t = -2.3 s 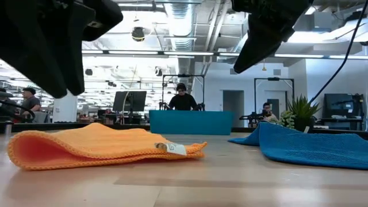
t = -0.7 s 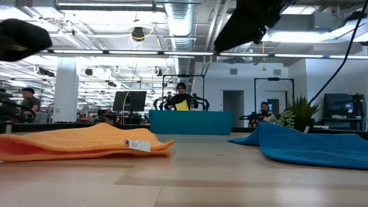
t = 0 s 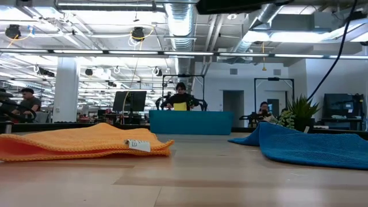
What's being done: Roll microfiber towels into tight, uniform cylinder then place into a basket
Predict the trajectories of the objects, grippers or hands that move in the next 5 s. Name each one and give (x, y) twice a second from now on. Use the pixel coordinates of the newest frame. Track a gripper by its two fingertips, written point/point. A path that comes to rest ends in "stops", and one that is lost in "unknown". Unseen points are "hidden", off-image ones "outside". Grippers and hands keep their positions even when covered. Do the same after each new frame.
orange microfiber towel: (82, 143) (82, 143) (82, 143) (81, 143) (82, 142) (89, 135) (96, 117) (92, 79) (105, 100) (129, 124) (135, 132)
left gripper: outside outside (0, 137)/(31, 132) (0, 146)/(33, 139) (8, 151)/(33, 143) (21, 144)/(31, 134) (21, 113)/(30, 102) outside outside (117, 82)/(121, 79) (122, 98)/(125, 96)
right gripper: (201, 14)/(197, 8) (168, 56)/(160, 47) (161, 126)/(149, 109) (157, 159)/(149, 142) (156, 154)/(153, 144) (161, 136)/(159, 128) (172, 98)/(171, 90) outside outside (193, 100)/(191, 96) (197, 117)/(195, 114)

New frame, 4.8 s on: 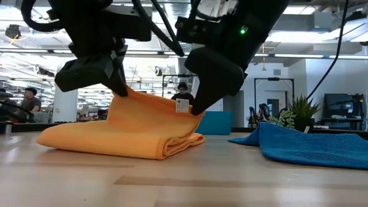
orange microfiber towel: (133, 129) (138, 137) (136, 139) (136, 139) (137, 139) (139, 138) (142, 138) (153, 138) (158, 139) stops
left gripper: (123, 96)/(127, 94) (120, 101)/(124, 99) (101, 113)/(108, 103) (129, 121)/(137, 112) (122, 124)/(128, 118) (115, 127)/(120, 123) (110, 131)/(114, 129) (112, 136)/(117, 134) (114, 135)/(118, 133) (92, 95)/(102, 88) (85, 85)/(98, 73)
right gripper: (195, 114)/(193, 111) (200, 121)/(198, 118) (206, 117)/(204, 114) (246, 89)/(241, 85) (226, 102)/(222, 99) (206, 115)/(203, 112) (190, 129)/(187, 126) (187, 142)/(183, 138) (196, 139)/(192, 136) (237, 103)/(229, 99) (255, 89)/(245, 82)

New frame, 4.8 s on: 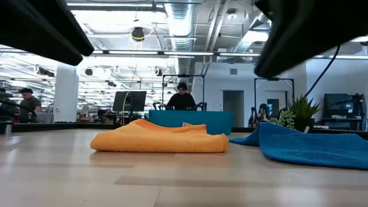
orange microfiber towel: (159, 139) (159, 139) (159, 139) (159, 139) (160, 139) (157, 141) (141, 145) (131, 143) (124, 138) (118, 134) (119, 136)
left gripper: (76, 64)/(90, 55) (99, 116)/(110, 101) (106, 152)/(117, 132) (112, 152)/(122, 132) (115, 151)/(121, 136) (96, 156)/(101, 143) (64, 164)/(73, 149) (60, 145)/(70, 131) (56, 125)/(64, 113) (52, 113)/(59, 102) (52, 121)/(59, 110)
right gripper: (266, 78)/(256, 72) (239, 106)/(228, 96) (223, 122)/(213, 108) (215, 144)/(205, 129) (210, 154)/(204, 139) (214, 156)/(212, 141) (219, 145)/(217, 134) (207, 151)/(208, 141) (195, 152)/(199, 142) (186, 151)/(192, 141) (187, 151)/(192, 141)

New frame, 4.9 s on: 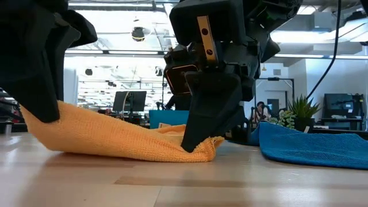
orange microfiber towel: (119, 136) (120, 136) (121, 137) (121, 137) (122, 138) (125, 141) (128, 143) (130, 144) (138, 144) stops
left gripper: (51, 121)/(59, 110) (53, 121)/(61, 109) (49, 123)/(63, 110) (40, 125)/(65, 112) (31, 126)/(67, 114) (57, 133)/(81, 120) (68, 144)/(84, 129) (57, 162)/(72, 142) stops
right gripper: (187, 151)/(192, 141) (189, 152)/(194, 141) (191, 152)/(195, 141) (191, 152)/(195, 141) (191, 152)/(195, 141) (191, 152)/(195, 141) (192, 152)/(196, 142) (193, 152)/(197, 142) (204, 142)/(244, 144) (220, 122)/(247, 119) (204, 96)/(236, 93)

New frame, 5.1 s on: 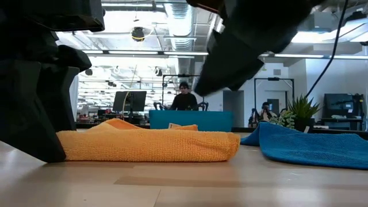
left gripper: (58, 162)/(72, 142) (58, 162)/(72, 142) (58, 162)/(72, 142) (55, 115)/(72, 106) (84, 115)/(98, 107) (109, 134)/(118, 124) (110, 150)/(117, 141) stops
right gripper: (200, 95)/(233, 90) (190, 139)/(196, 129) (181, 142)/(181, 133) (178, 147)/(180, 137) (178, 148)/(180, 139) (178, 148)/(180, 139) (187, 147)/(188, 137) (210, 143)/(207, 134) (244, 105)/(237, 99) (266, 61)/(252, 58) (228, 119)/(212, 104)

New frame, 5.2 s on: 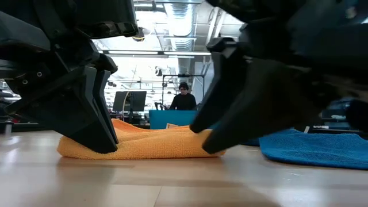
left gripper: (110, 152)/(116, 144) (110, 152)/(116, 144) (110, 152)/(116, 144) (110, 152)/(116, 144) (110, 152)/(116, 144) (110, 152)/(116, 144) (110, 152)/(116, 144) (110, 152)/(116, 144) (110, 152)/(116, 144) (107, 151)/(113, 142) (94, 145)/(102, 137)
right gripper: (208, 152)/(194, 131) (204, 158)/(196, 133) (213, 126)/(202, 113) (201, 120)/(187, 108) (204, 141)/(193, 130) (210, 155)/(205, 131) (204, 158)/(197, 136) (198, 161)/(190, 142) (198, 160)/(187, 144) (196, 157)/(189, 142) (191, 155)/(189, 140)

